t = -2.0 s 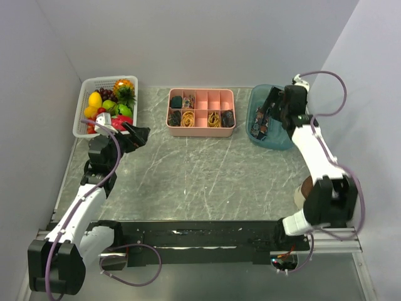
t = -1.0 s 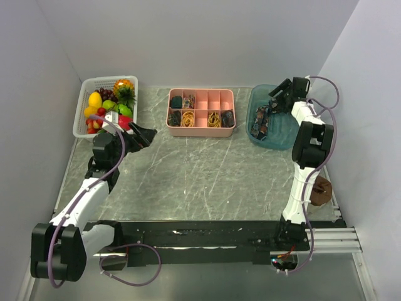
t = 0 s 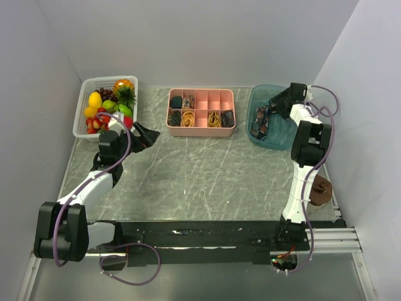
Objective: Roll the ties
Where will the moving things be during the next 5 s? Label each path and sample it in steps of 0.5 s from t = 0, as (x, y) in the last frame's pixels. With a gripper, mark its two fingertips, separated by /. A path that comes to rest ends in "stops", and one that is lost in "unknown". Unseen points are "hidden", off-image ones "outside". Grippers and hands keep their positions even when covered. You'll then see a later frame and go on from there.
dark floral tie: (261, 122) (261, 122) (263, 119) (278, 106) (238, 84) (218, 111) (215, 127) (212, 143) (208, 161) (203, 179) (202, 184)
robot's left gripper: (145, 138)/(159, 133) (146, 138)/(159, 132) (146, 137)/(159, 131) (144, 130)/(157, 127) (135, 130)/(149, 127) (123, 129)/(139, 124) (136, 128)/(150, 129) (142, 129)/(155, 130) (141, 132)/(155, 133) (138, 134)/(153, 133) (136, 139)/(152, 137)
robot's right gripper: (274, 101)/(281, 112) (273, 94)/(278, 103) (271, 99)/(271, 99) (282, 69)/(282, 69) (225, 65)/(225, 65) (191, 107)/(191, 107) (193, 112)/(193, 112) (234, 122)/(234, 122) (227, 149)/(227, 149) (175, 171)/(180, 174) (163, 165)/(172, 168)

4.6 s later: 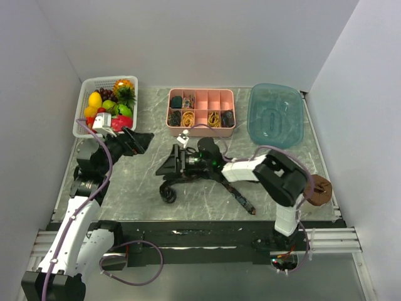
dark floral tie: (202, 184) (202, 184) (202, 184) (202, 184) (201, 180) (195, 171) (194, 167) (196, 164) stops
robot's left gripper: (137, 134)/(152, 133) (142, 146)/(155, 143) (179, 172)/(179, 172) (186, 190)/(186, 190) (175, 187)/(175, 187) (155, 184)/(155, 184) (147, 177)/(147, 177) (144, 180)/(144, 180) (141, 177)/(141, 177) (139, 168)/(139, 168) (159, 178)/(159, 178)
robot's right gripper: (157, 172)/(164, 177) (169, 161)/(180, 161) (201, 179)/(201, 179) (209, 186)/(209, 186) (214, 172)/(214, 172) (220, 164)/(220, 164) (222, 162)/(222, 162) (232, 159)/(232, 159) (232, 159)/(232, 159) (232, 159)/(232, 159) (213, 151)/(213, 151)

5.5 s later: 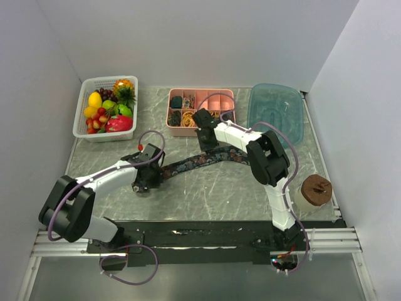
dark floral tie: (200, 162) (204, 165) (204, 165) (204, 166) (204, 167) stops
robot's left gripper: (158, 186)/(158, 186) (145, 180)/(145, 180) (129, 178)/(129, 178) (136, 159)/(137, 158) (150, 186)/(150, 186) (133, 181)/(133, 181) (126, 173)/(126, 173) (135, 162)/(135, 162) (151, 177)/(151, 177) (134, 176)/(134, 176) (129, 164)/(129, 164)
robot's right gripper: (207, 151)/(207, 151) (214, 155)/(214, 155) (219, 155)/(219, 155) (221, 155)/(221, 155) (223, 156)/(223, 156) (228, 160)/(228, 160) (230, 162)/(230, 162) (230, 152)/(230, 152) (212, 161)/(212, 161) (213, 163)/(213, 163) (208, 160)/(208, 160)

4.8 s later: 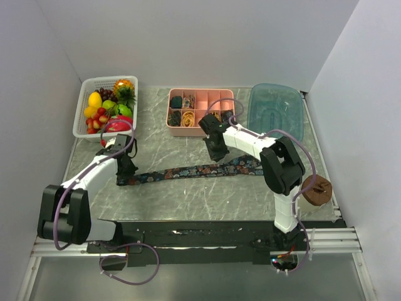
dark floral tie: (206, 170) (206, 170) (206, 170) (206, 170) (205, 170) (204, 170) (207, 170) (212, 169) (215, 169) stops
robot's left gripper: (129, 176)/(129, 176) (109, 154)/(111, 152) (87, 166)/(94, 150) (82, 158)/(90, 140) (81, 157)/(90, 140) (82, 156)/(91, 139) (88, 157)/(97, 141) (125, 154)/(139, 143) (165, 170)/(180, 164) (165, 175)/(182, 169) (161, 176)/(178, 171)
robot's right gripper: (217, 160)/(217, 160) (167, 165)/(167, 165) (133, 171)/(133, 171) (123, 177)/(123, 177) (123, 179)/(123, 179) (117, 177)/(117, 177) (142, 174)/(142, 174) (192, 131)/(192, 131) (243, 146)/(243, 146) (254, 154)/(254, 154) (258, 150)/(258, 150)

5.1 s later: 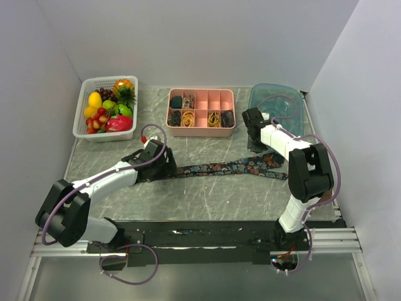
robot's left gripper: (160, 177)/(177, 171) (145, 183)/(160, 175) (131, 189)/(145, 180) (129, 176)/(139, 168) (131, 184)/(141, 175) (132, 179)/(139, 173) (133, 172)/(135, 171) (126, 173)/(126, 173) (124, 174)/(125, 173) (120, 177)/(124, 171) (125, 180)/(133, 167)
robot's right gripper: (258, 152)/(258, 152) (259, 160)/(259, 160) (259, 161)/(259, 161) (259, 158)/(259, 158) (259, 159)/(259, 159) (259, 159)/(259, 159) (259, 159)/(259, 159) (259, 159)/(259, 159) (258, 157)/(258, 157) (268, 154)/(268, 154) (265, 159)/(265, 159)

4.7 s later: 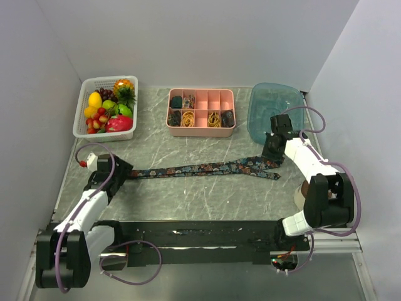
dark floral tie: (208, 169) (214, 168) (220, 168) (223, 168) (224, 167) (221, 167) (217, 168) stops
robot's left gripper: (120, 180)/(129, 166) (134, 179)/(141, 170) (167, 171)/(167, 171) (174, 170)/(174, 170) (173, 170)/(173, 170) (173, 170)/(173, 170) (161, 172)/(161, 172) stops
robot's right gripper: (265, 159)/(265, 159) (265, 160)/(265, 160) (264, 170)/(264, 170) (262, 183)/(262, 183) (266, 174)/(266, 174) (268, 166)/(279, 168) (261, 170)/(273, 173) (261, 174)/(270, 177) (265, 174)/(265, 174) (269, 160)/(269, 160) (263, 158)/(276, 161)

